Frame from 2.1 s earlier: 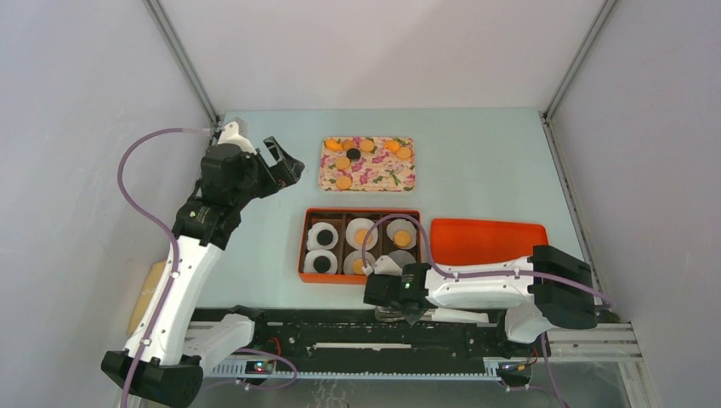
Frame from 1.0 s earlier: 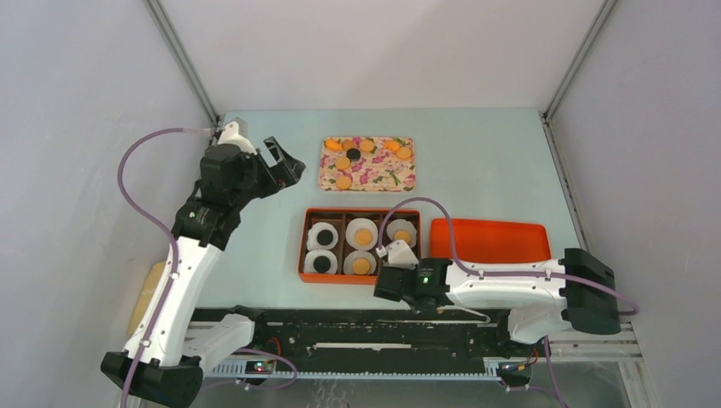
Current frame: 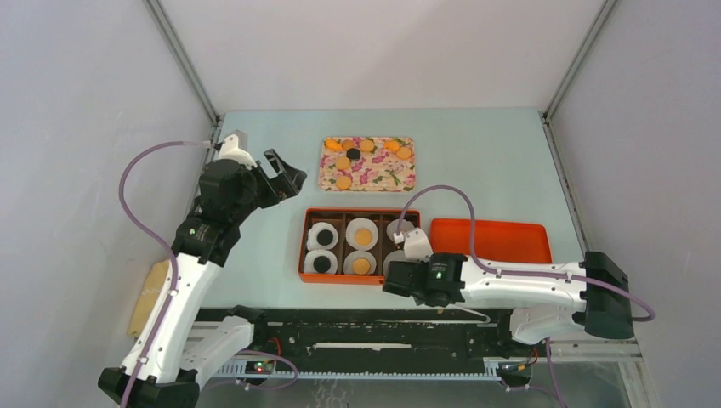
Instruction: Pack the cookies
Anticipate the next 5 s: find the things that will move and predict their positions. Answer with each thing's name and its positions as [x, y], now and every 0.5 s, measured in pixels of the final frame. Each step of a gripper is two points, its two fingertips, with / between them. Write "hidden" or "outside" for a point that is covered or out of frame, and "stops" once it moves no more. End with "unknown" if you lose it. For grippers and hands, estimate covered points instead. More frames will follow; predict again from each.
metal tongs with white handles: [433, 316] [433, 316] [433, 316] [433, 313] [433, 311] [419, 316] [396, 316] [392, 326] stops
robot's left gripper: [277, 184]/[304, 173] [279, 194]/[306, 184] [279, 194]/[305, 184] [278, 194]/[304, 184] [275, 196]/[302, 186] [275, 198]/[302, 187] [275, 198]/[302, 187] [275, 198]/[301, 188] [274, 200]/[300, 189] [285, 191]/[312, 181] [292, 182]/[321, 174]
robot's right gripper: [423, 290]/[434, 286] [421, 298]/[432, 293] [421, 300]/[434, 294] [416, 295]/[428, 288] [414, 294]/[420, 290] [409, 295]/[415, 291] [417, 279]/[417, 279] [397, 321]/[411, 307] [397, 320]/[411, 308] [406, 276]/[426, 269] [423, 269]/[450, 263]

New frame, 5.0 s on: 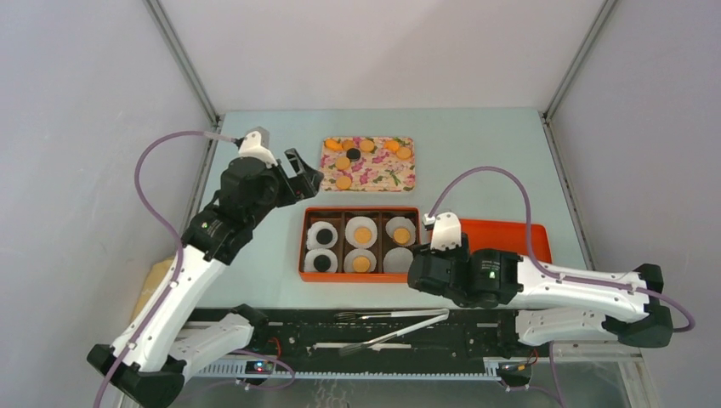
metal tongs with white handles: [392, 326] [392, 326] [392, 326] [386, 319] [392, 285] [410, 231] [426, 168] [451, 152] [458, 164] stops
robot's left gripper: [292, 182]/[321, 174] [279, 200]/[308, 191] [279, 205]/[308, 197] [277, 207]/[305, 198] [288, 210]/[316, 202] [297, 211]/[325, 205] [305, 192]/[335, 187] [308, 172]/[340, 167] [313, 174]/[344, 168] stops
robot's right gripper: [422, 270]/[449, 263] [386, 313]/[405, 295] [382, 321]/[393, 308] [383, 308]/[383, 308] [391, 287]/[391, 287] [416, 233]/[416, 233] [439, 161]/[439, 161] [462, 146]/[462, 146] [453, 157]/[471, 158] [446, 170]/[470, 171] [452, 171]/[469, 172]

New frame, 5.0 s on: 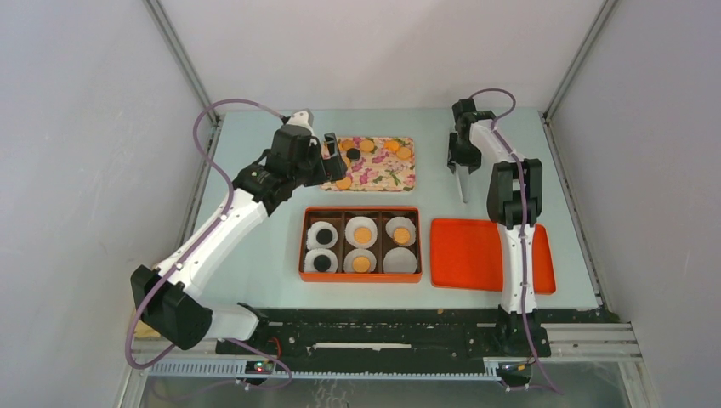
metal tongs with white handles: [461, 165] [463, 158] [446, 158] [435, 163] [408, 171] [397, 170] [396, 160] [393, 162] [387, 167] [372, 175] [359, 180]
robot's left gripper: [315, 172]/[345, 167] [315, 172]/[345, 166] [307, 159]/[336, 150] [343, 131]/[366, 120] [366, 132]/[386, 121] [371, 145]/[392, 134] [370, 163]/[390, 152] [341, 146]/[362, 134] [313, 153]/[337, 142] [313, 160]/[337, 150] [312, 162]/[336, 152]
robot's right gripper: [454, 171]/[469, 172] [462, 164]/[468, 164] [444, 160]/[452, 158] [432, 171]/[439, 170] [403, 181]/[409, 179] [394, 173]/[400, 171] [396, 162]/[403, 160] [395, 161]/[402, 158] [386, 170]/[395, 166] [366, 185]/[378, 179] [353, 186]/[367, 178]

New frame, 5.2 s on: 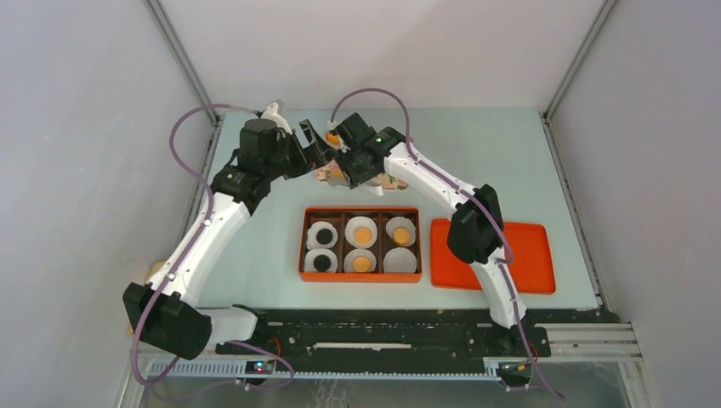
metal tongs with white handles: [355, 181] [357, 180] [353, 177] [346, 173] [351, 182] [354, 185] [358, 184] [383, 182] [411, 209] [420, 263] [423, 282]
round orange cookie: [337, 174] [336, 172] [334, 172] hidden hidden hidden hidden hidden [390, 186] [395, 242] [402, 262]
robot's left gripper: [311, 162]/[336, 152] [312, 166]/[337, 156] [312, 166]/[337, 156] [312, 166]/[337, 156] [312, 166]/[337, 156] [313, 169]/[337, 160] [314, 173]/[338, 164] [314, 173]/[338, 163] [315, 175]/[338, 164] stops
robot's right gripper: [352, 185]/[364, 178] [361, 182]/[366, 179] [358, 178]/[368, 173] [346, 175]/[358, 169] [345, 179]/[358, 174] [347, 187]/[360, 182] [353, 186]/[361, 182] [379, 178]/[388, 175] [411, 207]/[420, 203] [416, 271]/[425, 265] [421, 281]/[431, 276]

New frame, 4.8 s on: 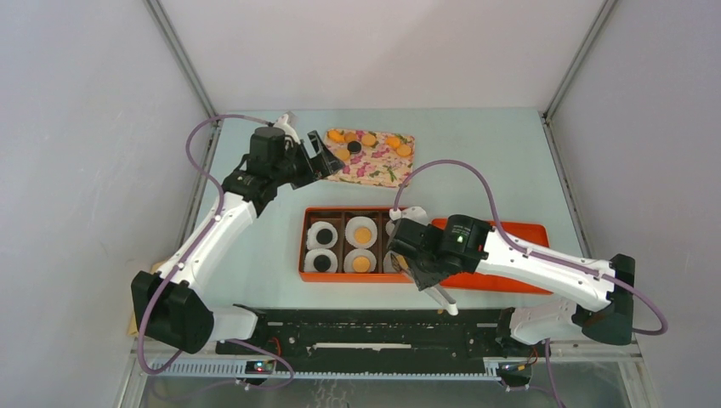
metal tongs with white handles: [424, 282] [420, 292] [418, 308] [420, 312] [421, 308] [425, 294] [435, 143] [467, 157] stops
robot's right gripper: [421, 282]/[430, 277] [414, 281]/[434, 271] [414, 279]/[437, 268] [409, 303]/[424, 296] [411, 303]/[411, 303] [416, 283]/[416, 283] [430, 127]/[430, 127] [460, 153]/[461, 153] [450, 156]/[464, 159] [421, 210]/[435, 207] [430, 248]/[436, 247]

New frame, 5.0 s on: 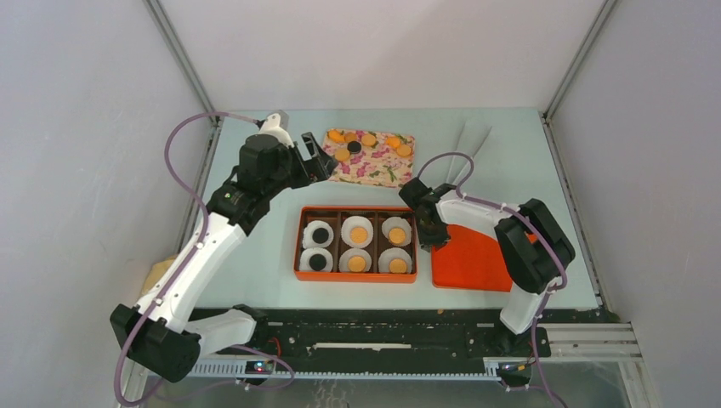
flat orange lid: [491, 256] [492, 244] [482, 218] [455, 195] [418, 188] [412, 180] [411, 181] [390, 158] [385, 171] [383, 172] [397, 169]
robot's left gripper: [309, 168]/[336, 161] [312, 172]/[339, 165] [343, 142]/[363, 139] [377, 164]/[380, 164] [383, 182]/[393, 177] [393, 179]/[397, 176] [395, 179]/[396, 178] [375, 145]/[377, 143] [370, 165]/[372, 163] [365, 166]/[372, 159] [327, 85]/[333, 79]
robot's right gripper: [430, 249]/[435, 248] [439, 248]/[439, 248] [432, 228]/[432, 228] [414, 220]/[414, 220] [389, 228]/[389, 228] [376, 227]/[376, 227] [376, 224]/[384, 213] [371, 219]/[387, 202] [374, 206]/[383, 197] [381, 200]/[383, 198] [423, 174]/[427, 173]

